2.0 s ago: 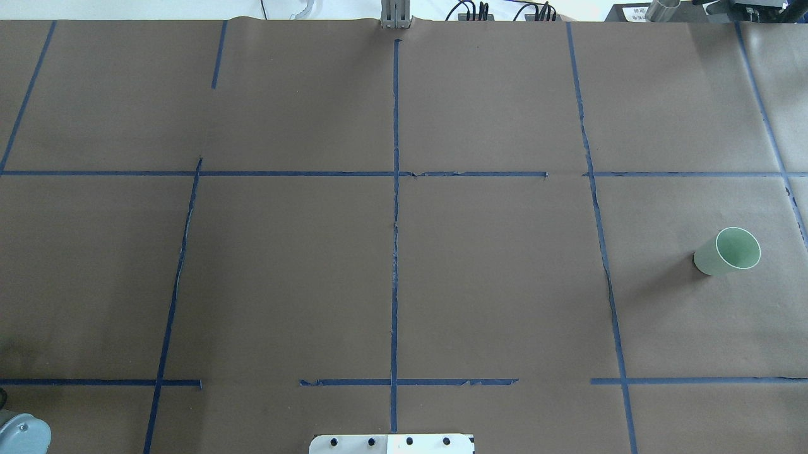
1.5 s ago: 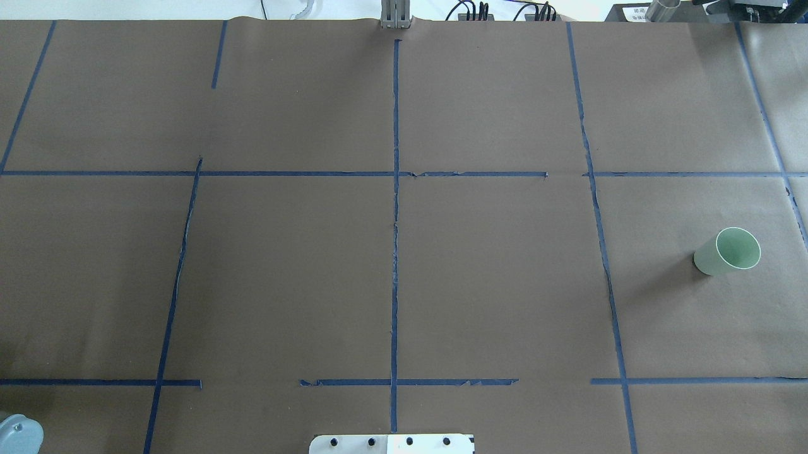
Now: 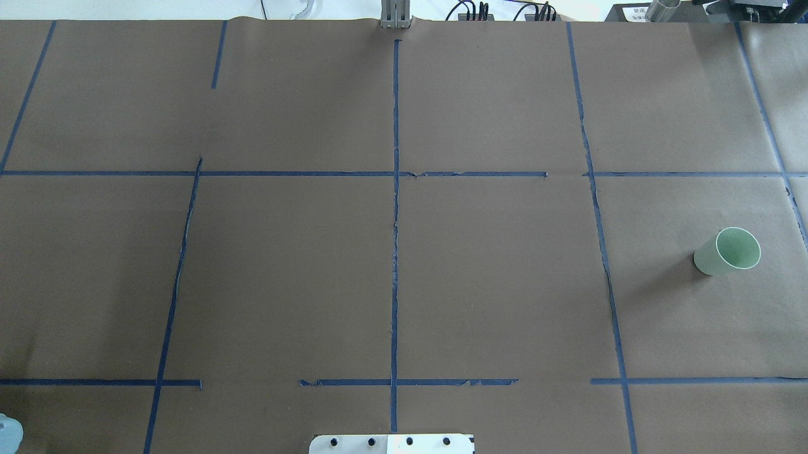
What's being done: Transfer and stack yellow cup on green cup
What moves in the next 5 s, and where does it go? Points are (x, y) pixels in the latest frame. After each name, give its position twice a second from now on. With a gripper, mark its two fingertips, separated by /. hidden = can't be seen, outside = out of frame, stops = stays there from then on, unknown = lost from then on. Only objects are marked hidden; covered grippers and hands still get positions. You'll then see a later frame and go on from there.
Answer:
robot's left gripper: outside outside outside outside outside outside outside outside outside outside (205, 2)/(244, 8)
robot's right gripper: outside outside outside outside outside outside outside outside outside outside (746, 145)/(794, 146)

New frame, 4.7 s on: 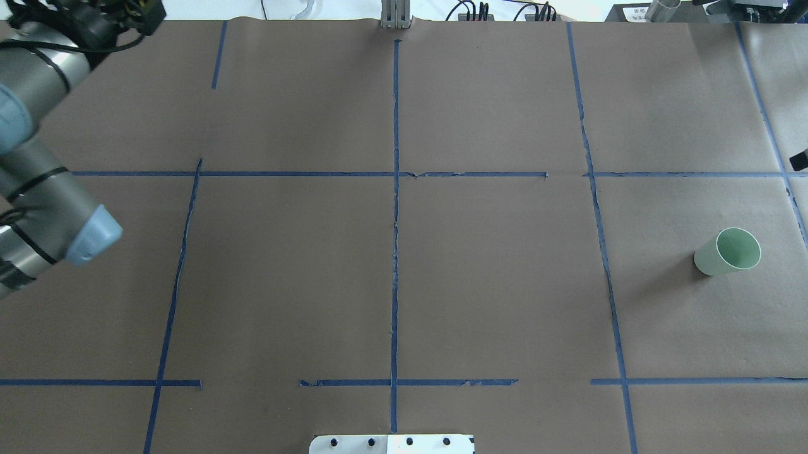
yellow cup: hidden hidden (318, 58) (361, 95) (382, 115) stops
robot's left gripper: outside (248, 23)/(288, 27) (308, 68)/(347, 68) (350, 102)/(388, 100) (366, 118)/(403, 116) stops
robot's right gripper: (796, 167)/outside (699, 133)/(747, 137) (609, 99)/(663, 108) (547, 61)/(606, 71) (460, 32)/(521, 41) (400, 75)/(457, 76) (391, 108)/(441, 104) (386, 115)/(430, 111) (384, 114)/(424, 111) (384, 115)/(421, 111) (399, 117)/(404, 117)

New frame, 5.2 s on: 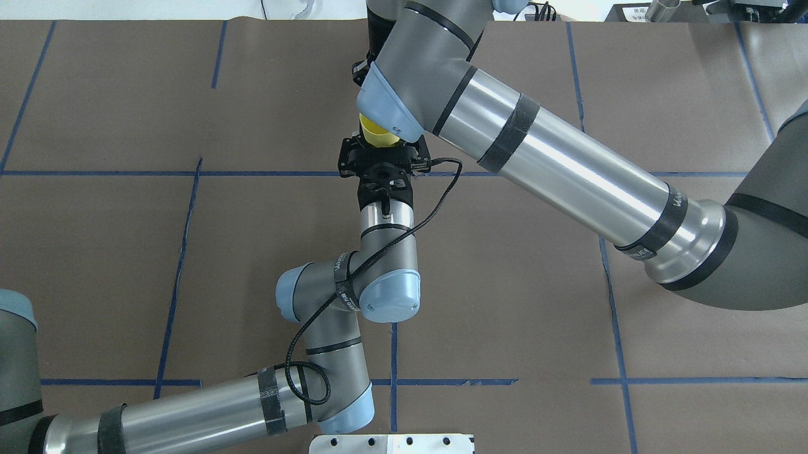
yellow cup: (380, 121) (375, 120) (379, 95) (404, 19) (499, 57) (597, 99) (688, 157) (762, 215) (770, 234) (765, 235) (752, 237)
robot's left gripper: (365, 121)/(402, 119) (357, 125)/(409, 123) (347, 131)/(398, 129) (339, 134)/(389, 137) (313, 100)/(364, 111) (258, 71)/(309, 85) (178, 94)/(233, 102) (153, 121)/(208, 125) stops
robot's right gripper: (399, 117)/(401, 117) (398, 116)/(400, 116) (403, 82)/(405, 82) (432, 1)/(434, 1) (529, 41)/(531, 41) (624, 92)/(626, 92) (719, 146)/(720, 145) (794, 211)/(796, 210) (800, 227)/(802, 227) (793, 228)/(795, 228) (781, 227)/(782, 226)

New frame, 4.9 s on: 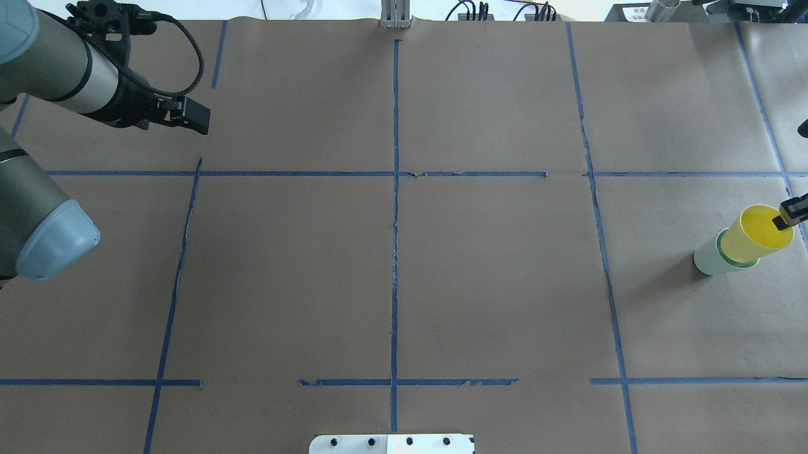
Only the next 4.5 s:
yellow cup: (756, 235) (738, 247) stops
robot's left gripper: (151, 125)/(206, 130) (152, 125)/(207, 130) (140, 135)/(193, 143) (32, 116)/(80, 136) outside outside outside stops
robot's right gripper: (783, 227)/(784, 227) (774, 228)/(784, 226) (787, 238)/outside outside outside outside outside stops

